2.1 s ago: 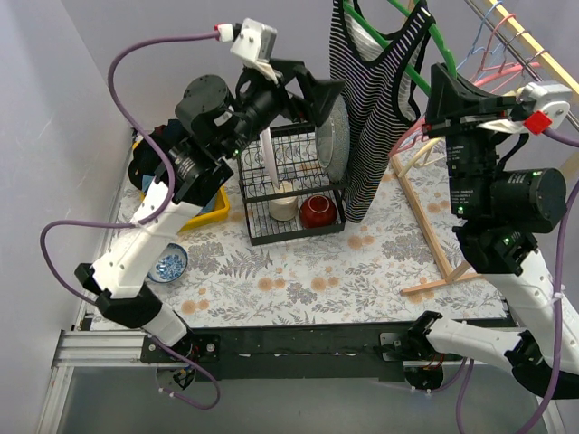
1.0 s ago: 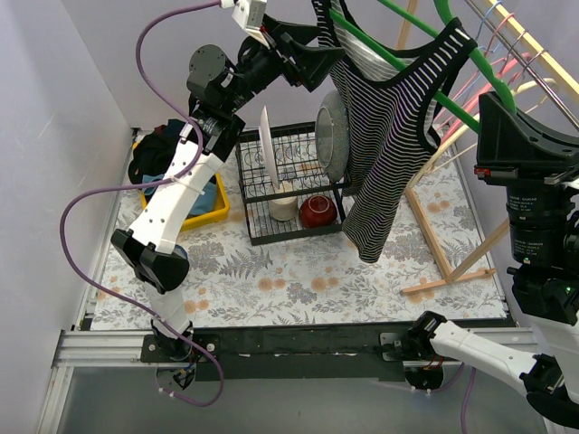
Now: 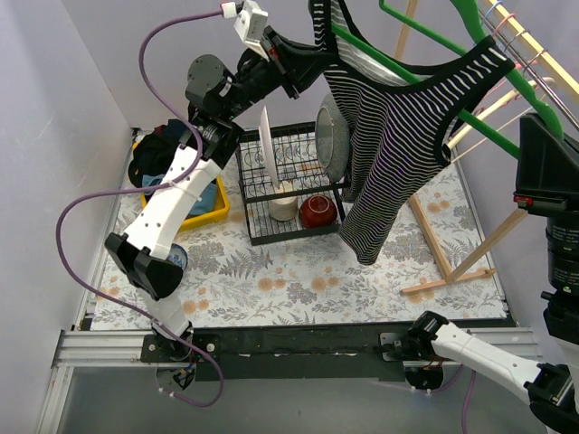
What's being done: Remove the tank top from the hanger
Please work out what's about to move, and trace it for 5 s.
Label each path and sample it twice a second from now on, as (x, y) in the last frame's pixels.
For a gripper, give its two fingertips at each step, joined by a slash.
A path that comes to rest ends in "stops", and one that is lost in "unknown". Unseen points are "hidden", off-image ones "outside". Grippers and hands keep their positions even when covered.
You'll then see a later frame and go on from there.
black and white striped tank top: (394, 117) (396, 127) (346, 140) (377, 136) (422, 214) (317, 226) (307, 235) (321, 257) (318, 259) (310, 257) (302, 265)
green plastic hanger: (449, 56) (488, 58) (462, 69) (441, 72) (377, 65) (295, 144) (291, 162) (297, 184) (301, 193) (289, 188) (287, 199)
robot's left gripper: (333, 51)/(334, 52) (297, 37)/(297, 37) (246, 25)/(246, 25) (258, 58)/(262, 58) (205, 112)/(229, 139) (170, 115)/(197, 158) (245, 142)/(257, 183) (252, 174)/(253, 179) (259, 190)/(259, 190) (257, 184)/(257, 184) (262, 191)/(262, 191)
robot's right gripper: (529, 111)/(529, 110) outside outside outside (502, 113)/(502, 112) (398, 153)/(399, 152) (395, 168)/(396, 167) (406, 176)/(406, 175) (405, 173)/(406, 172) (441, 177)/(460, 151) (360, 157)/(375, 120)

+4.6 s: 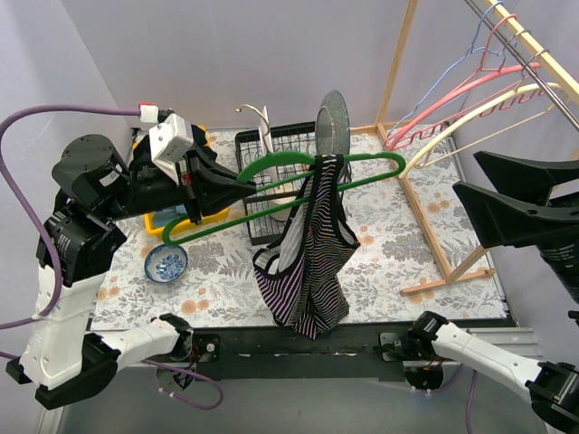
black and white striped tank top: (308, 257) (300, 268) (299, 270) (300, 270) (305, 265) (313, 259) (308, 257) (308, 256) (310, 255) stops
green plastic hanger: (284, 186) (289, 203) (289, 209) (290, 204) (293, 182) (301, 165) (293, 154) (292, 144) (304, 121) (320, 94) (340, 67)
robot's left gripper: (257, 183)/(257, 184) (267, 199)/(267, 199) (270, 204)/(270, 205) (270, 205)/(270, 206) (237, 154)/(257, 196) (221, 171)/(244, 211) (265, 204)/(275, 237) (290, 213)/(295, 239) (310, 239)/(310, 239) (298, 248)/(298, 248) (293, 243)/(293, 243)
robot's right gripper: (453, 178)/(471, 149) (309, 156)/(320, 124) (286, 193)/(288, 169) (281, 189)/(281, 189) (292, 155)/(292, 155) (313, 134)/(313, 134) (307, 124)/(307, 124) (315, 117)/(315, 117) (333, 112)/(333, 112) (361, 85)/(362, 85) (382, 57)/(383, 57)

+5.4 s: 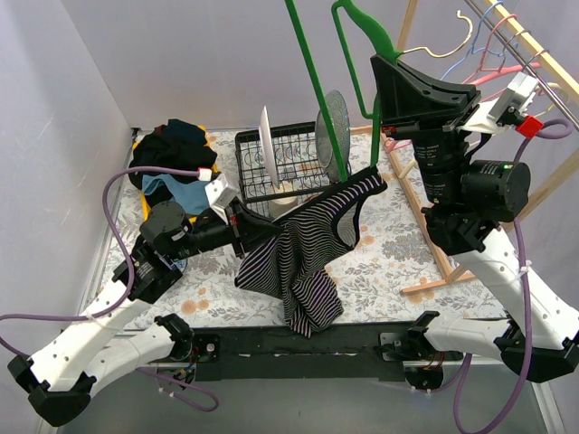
black and white striped tank top: (308, 249) (301, 240) (276, 216) (270, 208) (272, 217) (256, 211) (234, 200) (209, 185) (181, 166) (163, 150) (172, 164)
green plastic hanger: (344, 65) (349, 58) (367, 51) (378, 47) (383, 40) (382, 63) (378, 96) (359, 157) (327, 242) stops
robot's left gripper: (283, 225)/(283, 225) (275, 206)/(275, 206) (250, 183)/(250, 183) (239, 180)/(239, 180) (242, 187)/(242, 187) (236, 208)/(236, 208) (203, 154)/(203, 154) (163, 122)/(163, 122) (126, 95)/(126, 95) (113, 62)/(113, 62) (159, 137)/(159, 137)
robot's right gripper: (381, 52)/(382, 52) (384, 49)/(385, 48) (399, 56)/(400, 56) (412, 58)/(412, 58) (414, 48)/(415, 48) (530, 16)/(531, 16) (402, 84)/(403, 83) (393, 188)/(394, 187) (361, 239)/(361, 239) stops

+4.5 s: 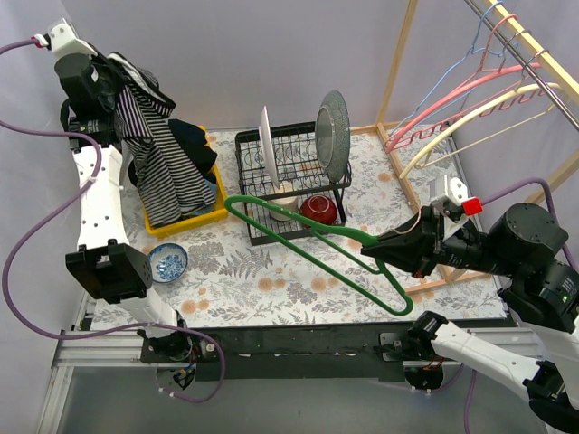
black and white striped tank top: (163, 150) (172, 164) (180, 176) stops
green plastic hanger: (324, 247) (324, 244) (323, 240) (319, 232) (315, 224) (314, 218) (306, 234) (296, 239) (294, 239) (294, 238) (298, 235)
robot's left gripper: (113, 62)/(113, 62) (160, 137)/(160, 137) (174, 173)/(175, 172) (153, 155)/(174, 137) (139, 130)/(165, 115) (167, 148)/(190, 137) (220, 146)/(225, 172) (244, 190)/(240, 215) (244, 211)/(244, 211) (245, 206)/(242, 226) (246, 208)/(243, 229)
robot's right gripper: (359, 244)/(359, 244) (361, 242)/(361, 241) (359, 240)/(359, 239) (355, 232)/(355, 232) (338, 218)/(338, 218) (338, 210)/(338, 210) (324, 223)/(324, 223) (307, 225)/(307, 225) (301, 224)/(301, 223) (301, 223)/(301, 223) (303, 218)/(303, 218)

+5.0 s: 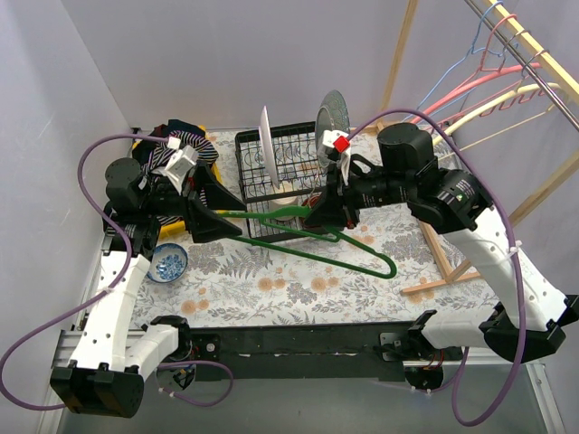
green plastic hanger: (299, 234) (294, 246) (289, 257) (289, 258) (287, 258) (239, 274) (233, 282) stops
robot's left gripper: (246, 208)/(243, 229) (245, 213)/(244, 221) (245, 214)/(243, 222) (245, 214)/(243, 223) (245, 212)/(243, 221) (245, 211)/(244, 219) (245, 205)/(245, 205) (175, 133)/(200, 138) (107, 133)/(148, 129) (101, 142)/(141, 135) (102, 145)/(143, 140)
robot's right gripper: (303, 218)/(303, 218) (301, 221)/(303, 212) (315, 214)/(317, 176) (308, 211)/(308, 194) (315, 205)/(315, 203) (315, 224)/(314, 193) (299, 245)/(302, 226) (271, 277)/(281, 270) (239, 325)/(249, 315) (237, 346)/(247, 336) (243, 340)/(246, 336)

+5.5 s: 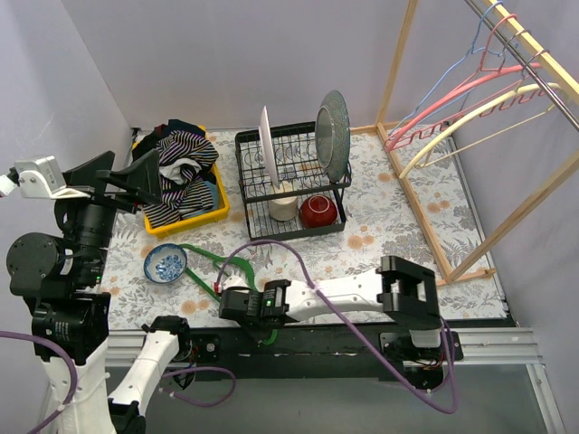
green plastic hanger: (229, 287) (251, 289) (257, 293) (258, 302) (259, 309) (259, 309) (259, 309) (259, 309) (260, 308) (259, 303) (258, 299)
robot's left gripper: (113, 149)/(153, 146) (174, 168)/(208, 176) (223, 202)/(242, 222) (220, 195)/(241, 210) (130, 158)/(169, 168) (119, 161)/(158, 162) (119, 160)/(159, 160) (118, 160)/(159, 160) (120, 160)/(160, 160) (160, 193)/(188, 181) (195, 229)/(216, 216)
robot's right gripper: (257, 333)/(257, 333) (285, 324)/(286, 324) (310, 312)/(310, 312) (309, 311)/(314, 303) (272, 339)/(275, 322) (276, 307)/(281, 295) (304, 306)/(310, 293) (318, 309)/(325, 300) (326, 311)/(332, 304) (330, 310)/(330, 310) (324, 293)/(324, 293)

